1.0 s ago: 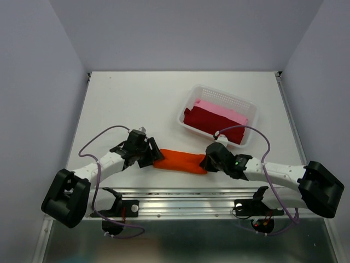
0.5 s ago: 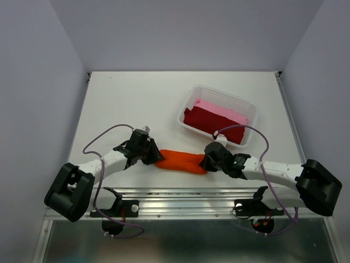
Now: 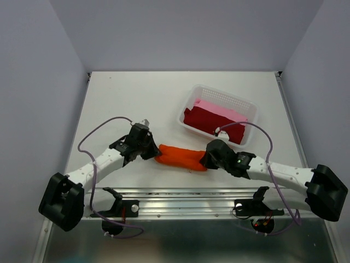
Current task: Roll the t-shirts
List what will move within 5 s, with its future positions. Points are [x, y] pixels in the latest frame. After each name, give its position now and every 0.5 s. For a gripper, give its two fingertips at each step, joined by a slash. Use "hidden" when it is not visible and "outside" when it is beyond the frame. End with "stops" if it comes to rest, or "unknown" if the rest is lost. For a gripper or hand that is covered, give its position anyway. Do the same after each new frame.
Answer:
rolled orange t-shirt: [181, 158] [182, 140] [192, 112] [215, 100] [222, 104] [223, 107] stops
robot's left gripper: [160, 153]/[160, 153] [157, 142]/[157, 142] [172, 99]/[172, 99] [198, 85]/[198, 85] [205, 96]/[205, 96] [205, 99]/[205, 99] [204, 102]/[204, 102] [203, 102]/[203, 102] [199, 101]/[204, 101] [193, 93]/[200, 93] [187, 81]/[196, 80]
robot's right gripper: [202, 161]/[203, 161] [199, 149]/[200, 149] [215, 116]/[216, 116] [237, 106]/[238, 106] [243, 112]/[244, 113] [242, 115]/[243, 115] [242, 116]/[243, 116] [241, 115]/[242, 116] [239, 114]/[248, 117] [241, 104]/[258, 110] [259, 102]/[277, 111]

